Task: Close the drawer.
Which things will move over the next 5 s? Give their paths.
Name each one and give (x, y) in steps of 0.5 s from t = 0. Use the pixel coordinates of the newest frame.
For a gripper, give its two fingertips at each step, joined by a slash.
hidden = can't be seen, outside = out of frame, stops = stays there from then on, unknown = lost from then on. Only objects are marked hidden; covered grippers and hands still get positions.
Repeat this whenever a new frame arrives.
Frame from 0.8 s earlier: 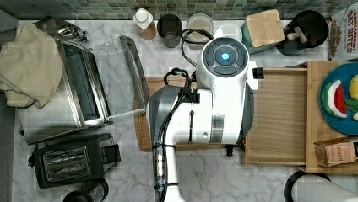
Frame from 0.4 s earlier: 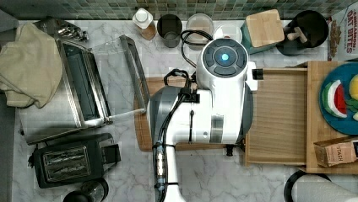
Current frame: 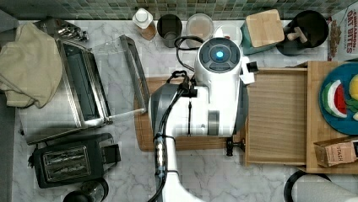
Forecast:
wooden drawer with black handle: (274, 116) (274, 116) (274, 116) (274, 116) (274, 116) (283, 116) (297, 116) (312, 116) (326, 116) (332, 116) (332, 116)
gripper: (213, 95)/(209, 93) (205, 96)/(200, 95) (209, 93)/(205, 92) (210, 103)/(206, 102) (219, 109)/(215, 109) (233, 111)/(229, 110) (246, 111)/(241, 111) (275, 113)/(270, 113) (284, 114)/(280, 114) stops

